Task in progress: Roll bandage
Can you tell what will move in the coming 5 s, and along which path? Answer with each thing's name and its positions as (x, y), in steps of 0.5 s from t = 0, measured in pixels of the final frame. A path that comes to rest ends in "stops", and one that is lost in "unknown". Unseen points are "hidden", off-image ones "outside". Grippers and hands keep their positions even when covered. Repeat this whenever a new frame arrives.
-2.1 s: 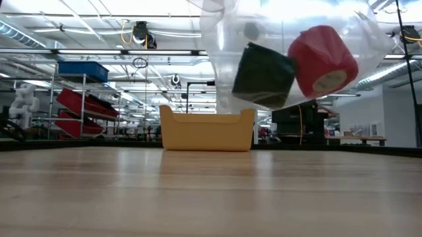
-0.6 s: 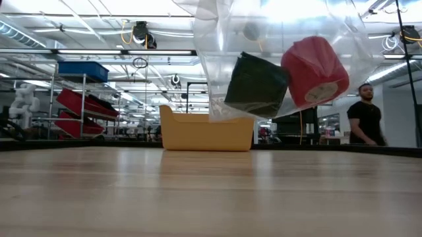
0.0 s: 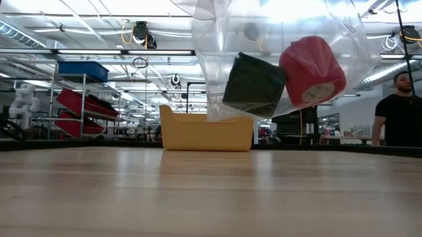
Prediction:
clear plastic zip bag: (277, 52) (277, 51) (279, 52) (282, 53) (282, 54) (269, 53) (262, 53) (262, 54) (262, 54) (247, 58) (231, 57)
dark green bandage roll: (255, 86) (255, 85) (259, 88) (264, 91) (270, 97) (249, 86) (244, 91) (244, 91) (244, 91) (231, 98) (212, 94)
red bandage roll: (312, 72) (313, 71) (316, 73) (319, 74) (322, 76) (308, 69) (299, 74) (300, 74) (302, 74) (287, 83) (267, 80)

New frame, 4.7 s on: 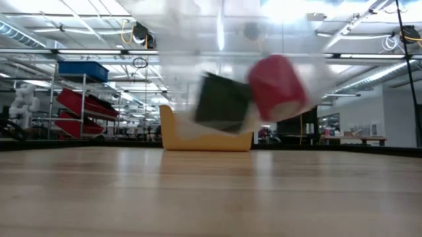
clear plastic zip bag: (237, 61) (227, 55) (220, 34) (217, 34) (213, 36) (203, 41) (204, 39) (206, 38) (226, 47) (227, 62) (206, 80)
dark green bandage roll: (222, 103) (206, 88) (204, 53) (197, 50) (190, 52) (180, 66) (180, 62) (179, 57) (214, 79) (225, 107) (193, 142)
red bandage roll: (277, 88) (260, 75) (256, 41) (255, 39) (251, 41) (233, 55) (237, 51) (241, 47) (266, 58) (276, 85) (253, 129)

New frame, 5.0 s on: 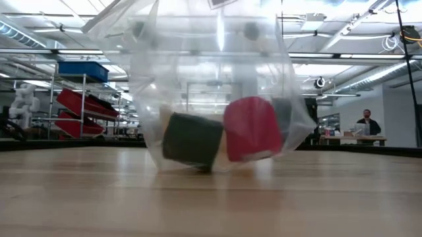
clear plastic zip bag: (206, 80) (200, 80) (200, 80) (200, 80) (199, 80) (200, 80) (199, 80) (199, 80) (197, 81) (195, 81) (191, 81)
dark green bandage roll: (193, 142) (181, 141) (181, 141) (181, 141) (180, 140) (179, 140) (179, 141) (178, 141) (177, 141) (175, 140) (171, 140)
red bandage roll: (253, 129) (241, 136) (241, 136) (240, 136) (239, 136) (239, 136) (238, 137) (238, 138) (237, 138) (235, 138) (232, 140)

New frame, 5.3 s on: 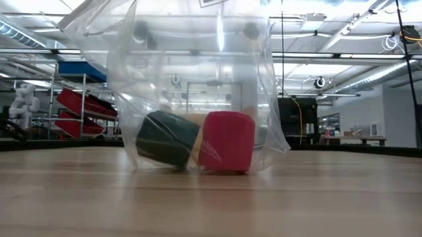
clear plastic zip bag: (187, 81) (187, 81) (187, 81) (186, 81) (185, 81) (180, 82) stops

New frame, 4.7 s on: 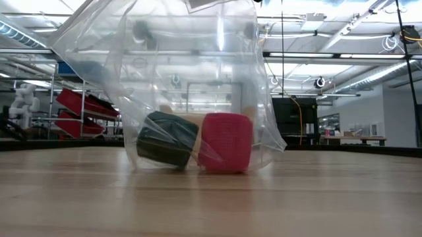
clear plastic zip bag: (179, 82) (179, 82) (179, 82) (178, 82) (177, 82) (177, 82) (178, 82) (179, 82) (174, 82) (165, 82) (160, 82)
dark green bandage roll: (167, 140) (167, 140) (166, 140) (164, 140) (164, 140) (164, 140) (164, 140) (164, 140) (160, 139) (153, 139) (149, 139)
red bandage roll: (226, 144) (226, 144) (225, 144) (222, 144) (222, 144) (222, 144) (222, 144) (222, 144) (217, 144) (209, 144) (204, 144)

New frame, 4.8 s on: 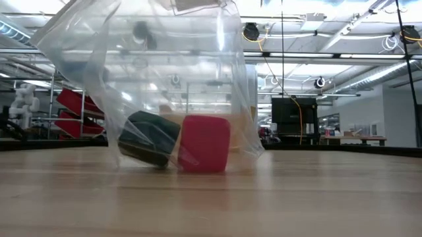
clear plastic zip bag: (160, 82) (160, 82) (161, 82) (163, 81) (174, 79) (198, 80) (229, 86) (249, 86) (257, 86) (260, 87) (260, 88)
dark green bandage roll: (149, 139) (149, 139) (149, 139) (150, 139) (155, 139) (171, 138) (189, 126) (215, 135) (226, 137) (231, 139) (232, 140)
red bandage roll: (204, 144) (204, 144) (204, 144) (205, 143) (210, 143) (227, 142) (270, 133) (288, 135) (298, 136) (299, 138) (301, 138)

